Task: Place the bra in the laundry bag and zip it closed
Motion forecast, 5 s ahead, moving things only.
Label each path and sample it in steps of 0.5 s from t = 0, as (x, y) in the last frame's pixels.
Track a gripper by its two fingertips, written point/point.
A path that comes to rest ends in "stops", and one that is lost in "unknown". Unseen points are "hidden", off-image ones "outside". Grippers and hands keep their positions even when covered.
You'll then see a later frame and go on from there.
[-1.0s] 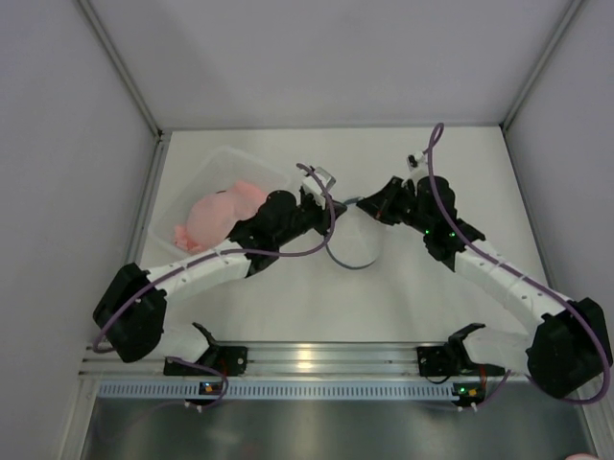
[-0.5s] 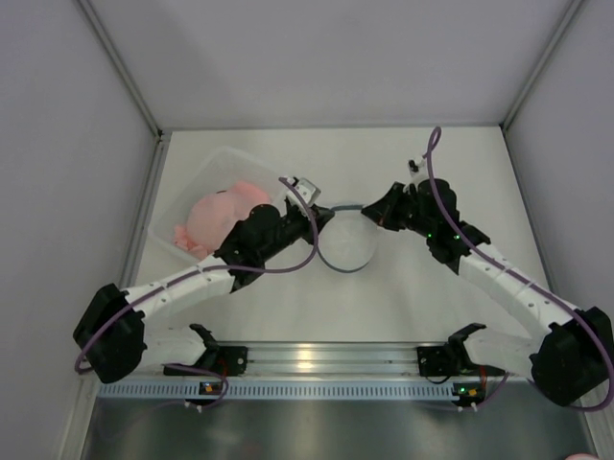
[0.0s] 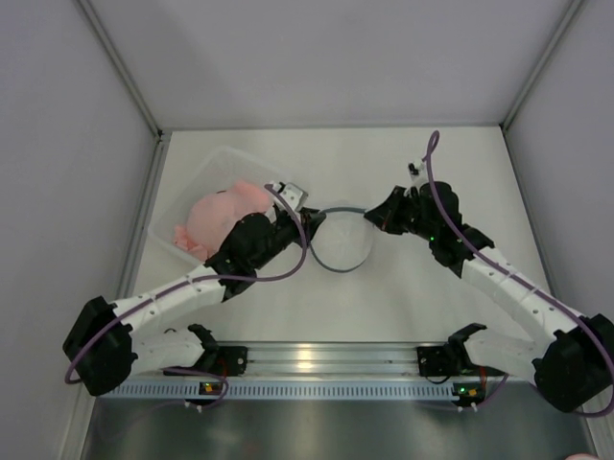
white mesh laundry bag: (342, 237) (370, 241) (379, 242) (378, 243) (368, 242) (351, 206) (323, 156) (364, 137) (403, 155) (423, 174) (423, 173)
robot's left gripper: (320, 211)/(324, 213) (347, 176)/(366, 205) (368, 210)/(373, 228) (367, 225)/(367, 225) (347, 227)/(347, 227) (337, 203)/(337, 203) (308, 112)/(308, 112) (366, 117)/(366, 117) (419, 142)/(419, 142) (394, 179)/(404, 166) (326, 107)/(352, 103)
robot's right gripper: (368, 214)/(368, 214) (380, 217)/(380, 217) (377, 218)/(377, 218) (382, 219)/(382, 219) (399, 212)/(399, 212) (388, 191)/(418, 196) (406, 178)/(434, 188) (418, 171)/(441, 188) (473, 177)/(497, 200) (465, 177)/(492, 198) (467, 148)/(498, 160)

